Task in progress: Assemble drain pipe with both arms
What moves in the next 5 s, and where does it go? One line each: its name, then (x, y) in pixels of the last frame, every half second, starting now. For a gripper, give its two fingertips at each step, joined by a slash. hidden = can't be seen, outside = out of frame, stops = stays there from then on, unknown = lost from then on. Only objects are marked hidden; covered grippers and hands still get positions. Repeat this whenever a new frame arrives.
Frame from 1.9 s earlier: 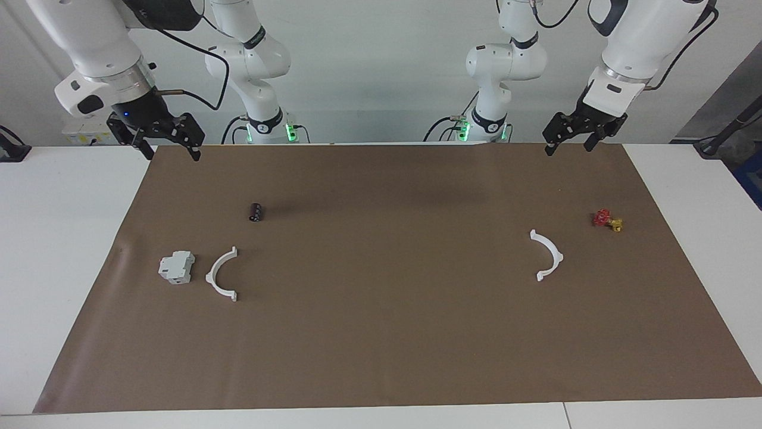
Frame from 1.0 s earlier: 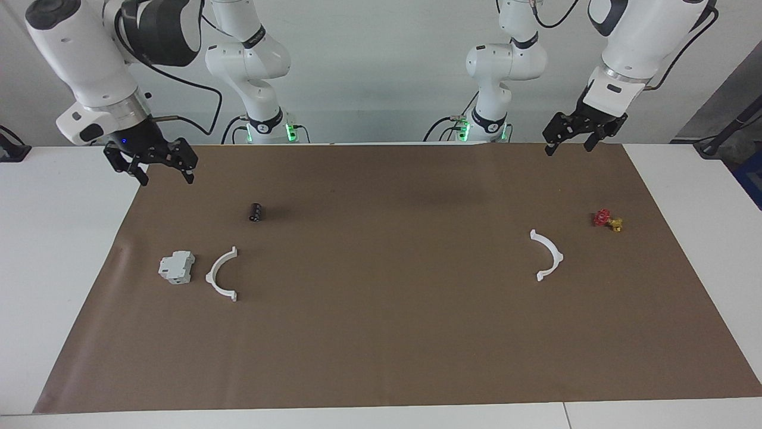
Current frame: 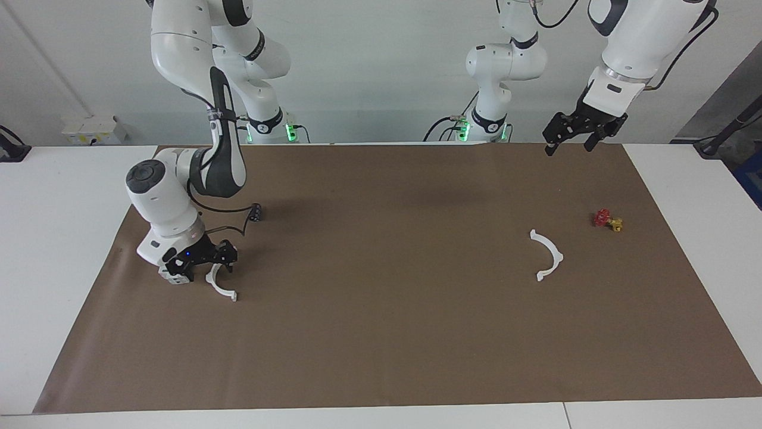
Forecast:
white half-ring pipe clamp: (220, 274) (220, 274) (220, 274) (223, 271) (275, 269) (348, 260) (374, 259) stops
robot's left gripper: (551, 152)/(588, 148) (551, 152)/(588, 148) (551, 152)/(588, 148) (551, 152)/(588, 148) (552, 153)/(588, 148) (553, 153)/(589, 148) (553, 153)/(589, 148) (553, 153)/(589, 149) (553, 155)/(588, 150) (557, 162)/(592, 156) (564, 190)/(594, 183)
robot's right gripper: (195, 279)/(230, 271) (197, 279)/(229, 269) (202, 278)/(224, 271) (207, 279)/(214, 277) (264, 273)/(272, 273) (344, 257)/(352, 258) (368, 257)/(375, 258) (365, 257)/(372, 258) (363, 256)/(371, 257) (338, 240)/(372, 242) (238, 236)/(276, 240)

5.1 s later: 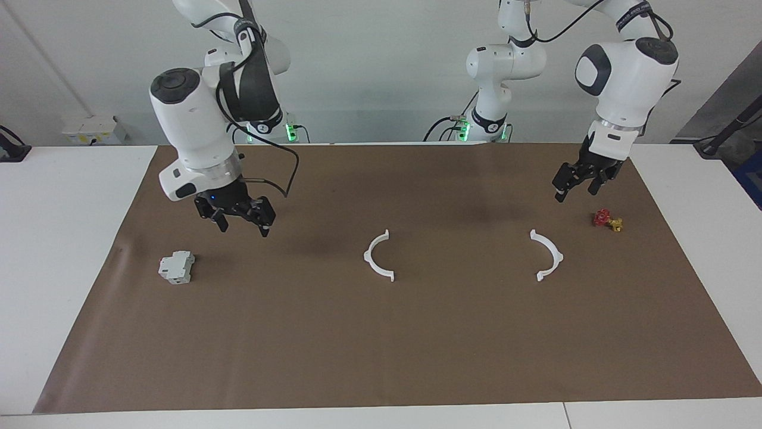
white half-ring pipe clamp: (548, 255) (548, 255) (548, 255) (548, 255) (548, 255) (546, 255) (526, 256) (503, 256) (462, 250) (434, 252) (422, 259)
robot's left gripper: (562, 198)/(592, 191) (554, 232)/(582, 223) (544, 242)/(571, 233) (542, 250)/(568, 241) (543, 251)/(566, 243) (550, 250)/(555, 248) (551, 249)/(553, 249) (511, 248)/(513, 247) (468, 241)/(469, 240) (434, 249)/(436, 247) (417, 248)/(419, 247)
robot's right gripper: (225, 229)/(263, 233) (177, 201)/(214, 207) (151, 183)/(189, 187) (133, 161)/(178, 162) stops

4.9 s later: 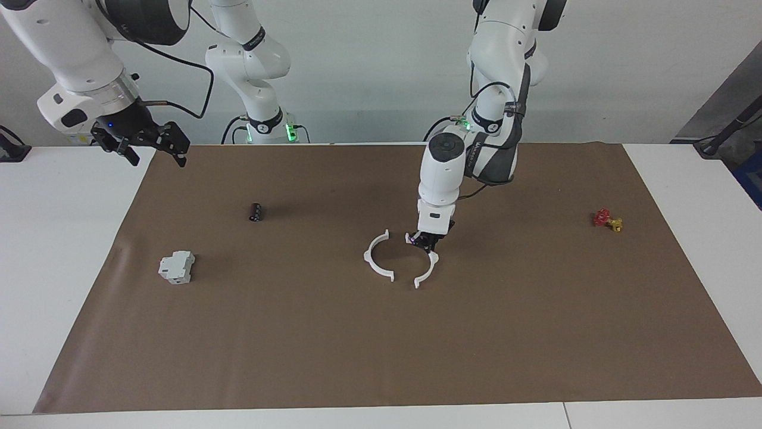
white half-ring pipe clamp: (424, 260) (411, 255) (408, 256) stops
robot's left gripper: (419, 249)/(421, 248) (414, 246)/(416, 245) (411, 247)/(413, 246) (408, 245)/(410, 244) (406, 244)/(408, 243) (401, 247)/(414, 240) (395, 248)/(421, 235) (409, 248)/(436, 234) (464, 235)/(494, 221) (523, 231)/(556, 219) (570, 216)/(604, 208)

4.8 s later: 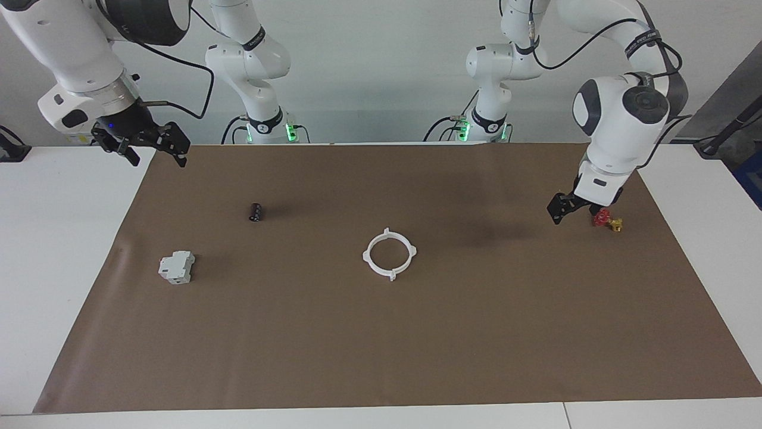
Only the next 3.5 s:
robot's left gripper: (556, 222)/(590, 213) (570, 208)/(604, 201) (577, 157)/(614, 152) (567, 162)/(605, 160) (577, 172)/(616, 170) (576, 170)/(616, 169) (578, 169)/(618, 168) (579, 165)/(620, 163)

